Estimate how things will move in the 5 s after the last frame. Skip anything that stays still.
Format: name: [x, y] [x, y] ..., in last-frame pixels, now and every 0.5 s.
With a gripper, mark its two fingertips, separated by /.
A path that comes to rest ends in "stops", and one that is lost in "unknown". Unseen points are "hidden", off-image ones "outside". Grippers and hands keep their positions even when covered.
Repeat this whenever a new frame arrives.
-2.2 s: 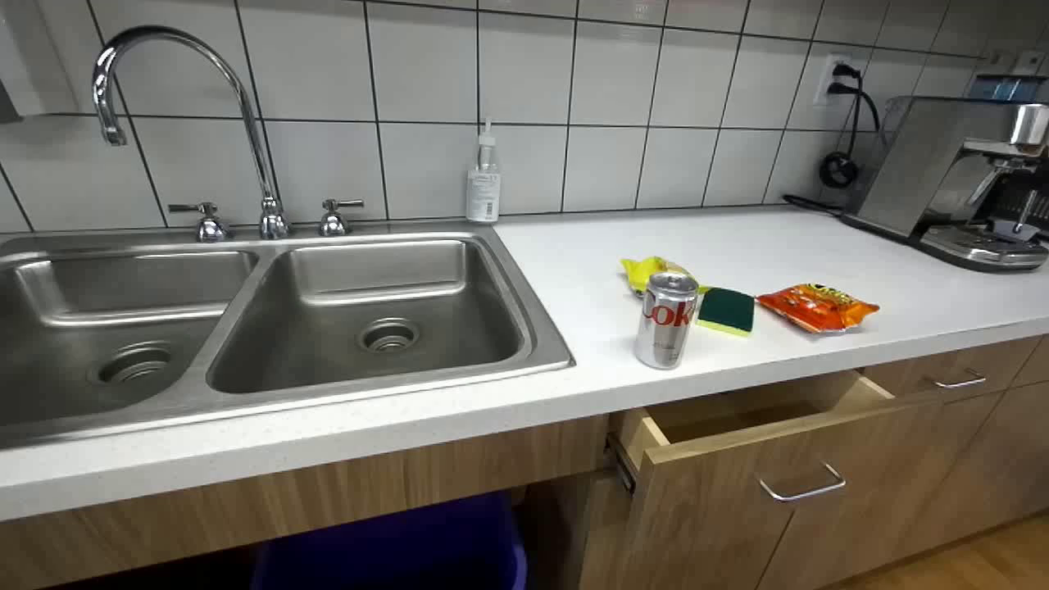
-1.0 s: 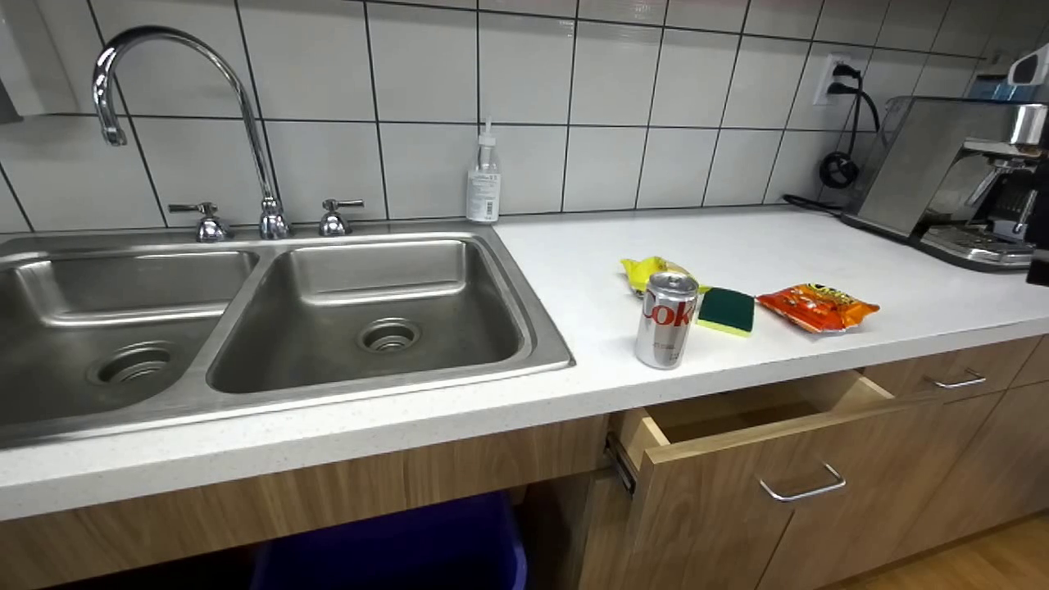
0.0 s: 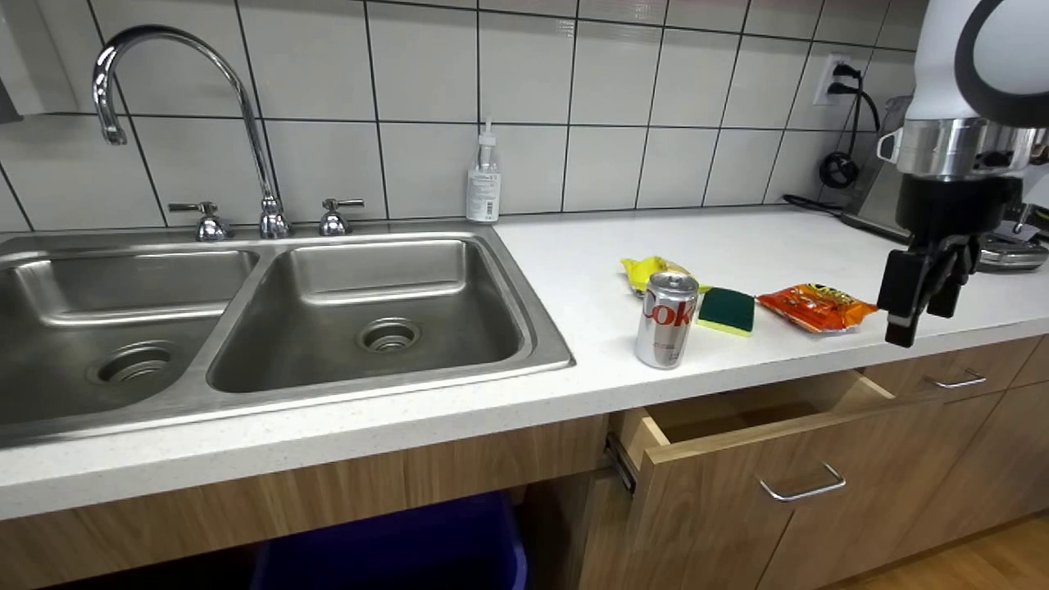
gripper: [935, 315]/[902, 343] [935, 315]/[902, 343] [921, 335]/[881, 358] [878, 358]/[829, 374] [844, 374]/[794, 391] [821, 388]/[773, 406] [813, 401]/[766, 421] [813, 399]/[765, 418] [821, 405]/[772, 423] [825, 408]/[775, 425] [830, 413]/[779, 430]

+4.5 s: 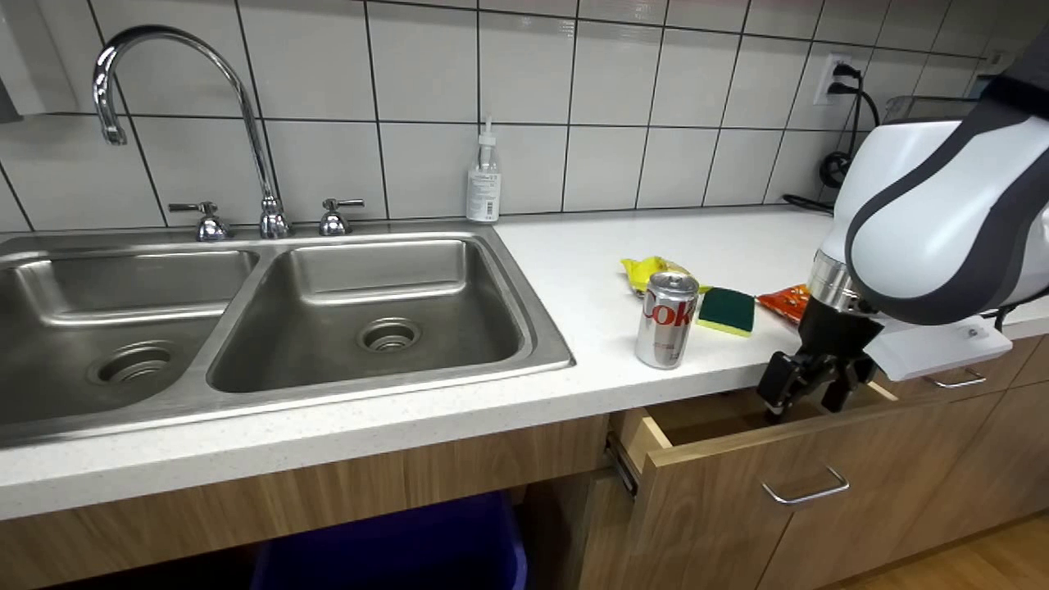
wooden drawer: [772, 447] [777, 452] [790, 463] [804, 475] [816, 485] stops
black bowl: hidden [723, 367] [741, 380] [760, 394] [777, 407] stops
gripper: [825, 408]/[776, 426] [830, 414]/[780, 431] [846, 429]/[793, 446] [878, 457]/[821, 475] [905, 482]/[846, 502] [909, 483]/[848, 501] [908, 452]/[844, 466] [897, 394]/[830, 401] [900, 347]/[827, 345] [906, 321]/[829, 304] [913, 306]/[836, 282]

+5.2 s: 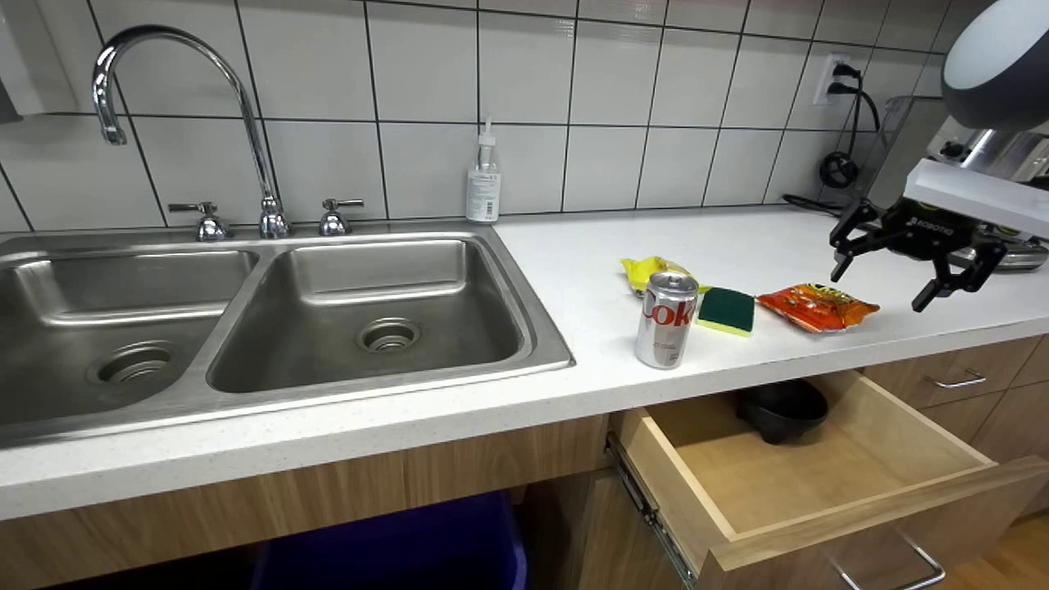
orange Cheetos bag: [818, 306] [818, 306] [818, 306] [818, 306] [818, 306] [818, 306] [822, 308] [823, 311] [819, 311] [820, 320] [833, 332]
gripper: [913, 307]/[838, 282] [906, 317]/[834, 290] [900, 321]/[829, 293] [897, 320]/[827, 293] [902, 318]/[832, 291] [901, 325]/[832, 298] [876, 321]/[842, 308] [855, 313]/[854, 313] [851, 311]/[850, 310] [845, 310]/[844, 310] [863, 320]/[863, 320]

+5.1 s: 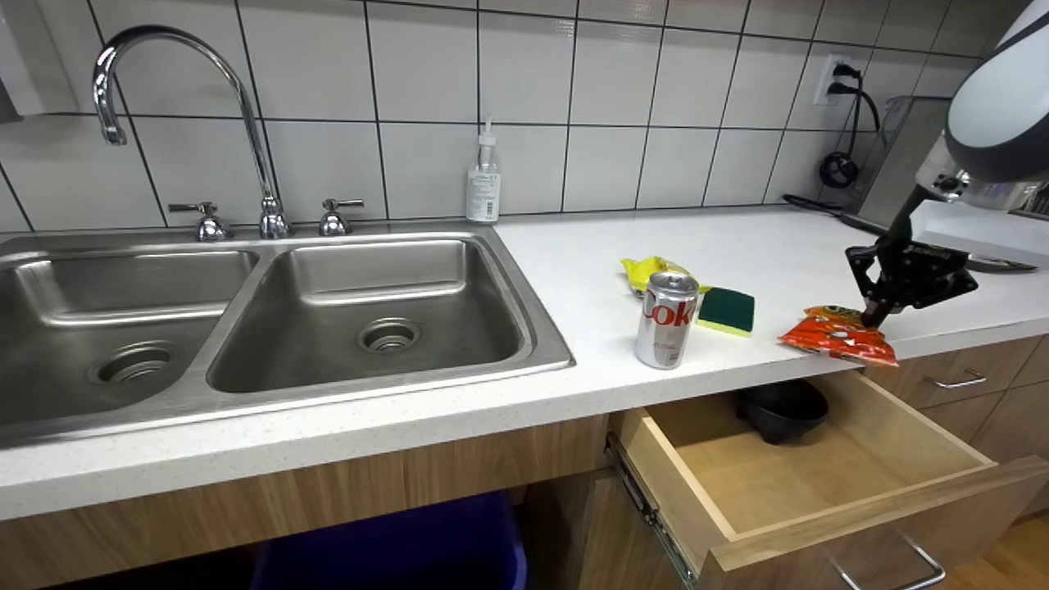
orange Cheetos bag: [839, 336] [862, 363] [888, 401] [920, 431] [936, 452] [938, 447] [936, 443] [923, 450] [894, 468] [874, 471] [859, 474]
gripper: [870, 324]/[869, 324] [890, 348]/[889, 348] [912, 378]/[911, 378] [939, 401]/[938, 400] [954, 427]/[953, 427] [957, 429]/[956, 429] [962, 418]/[961, 418] [950, 424]/[949, 424] [941, 425]/[919, 420] [962, 419]/[888, 402] [949, 396]/[862, 378]

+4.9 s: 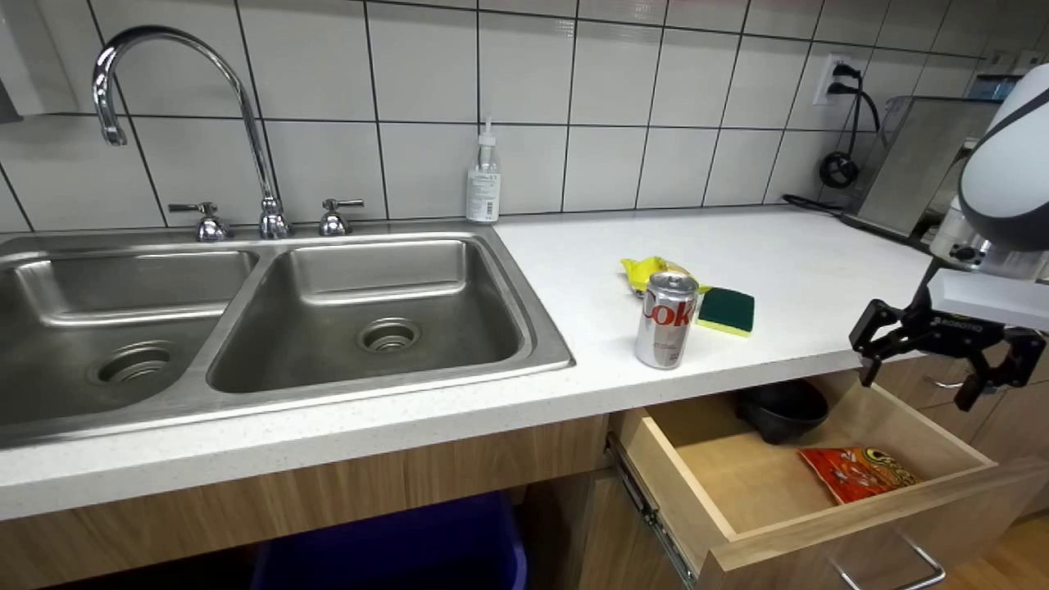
gripper: [956, 404]/[868, 385] [938, 374]/[853, 359] [904, 347]/[823, 336] [849, 304]/[778, 297] [829, 294]/[762, 288] [829, 294]/[762, 288] [829, 294]/[762, 288] [822, 283]/[756, 277] [805, 251]/[743, 247] [771, 245]/[716, 245] [738, 243]/[689, 247]

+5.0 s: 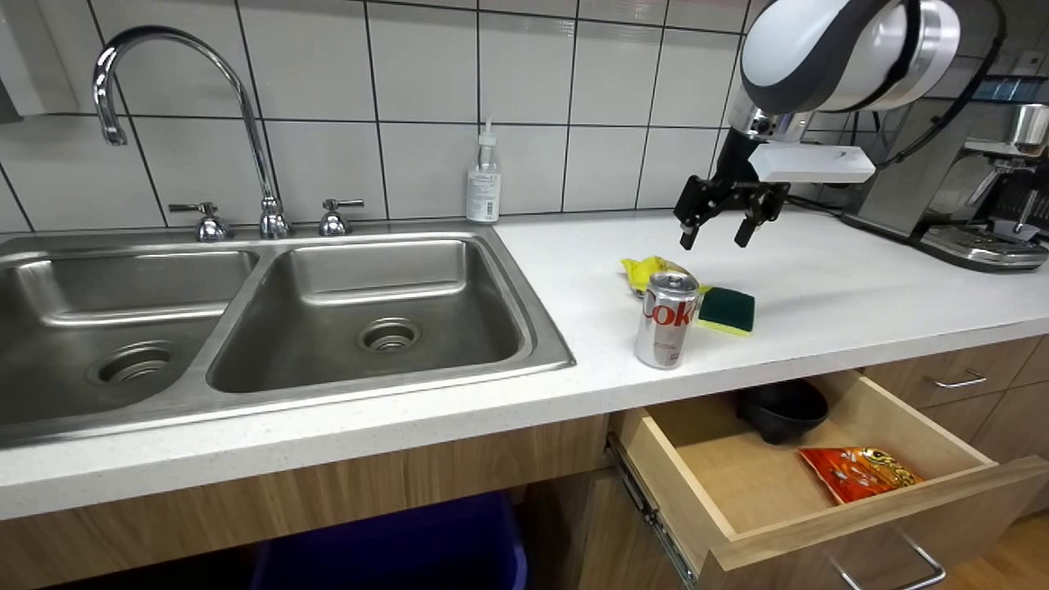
yellow snack bag: [661, 279] [661, 279] [661, 279] [661, 279] [661, 279] [665, 278] [667, 277] [666, 267] [665, 247] [669, 228] [683, 218]
gripper: [738, 243]/[689, 247] [713, 244]/[668, 254] [696, 250]/[652, 260] [692, 255]/[648, 265] [684, 261]/[653, 269] [672, 268]/[667, 270] [672, 269]/[671, 269] [670, 262]/[670, 262] [670, 237]/[670, 237] [673, 217]/[672, 217] [686, 208]/[685, 208]

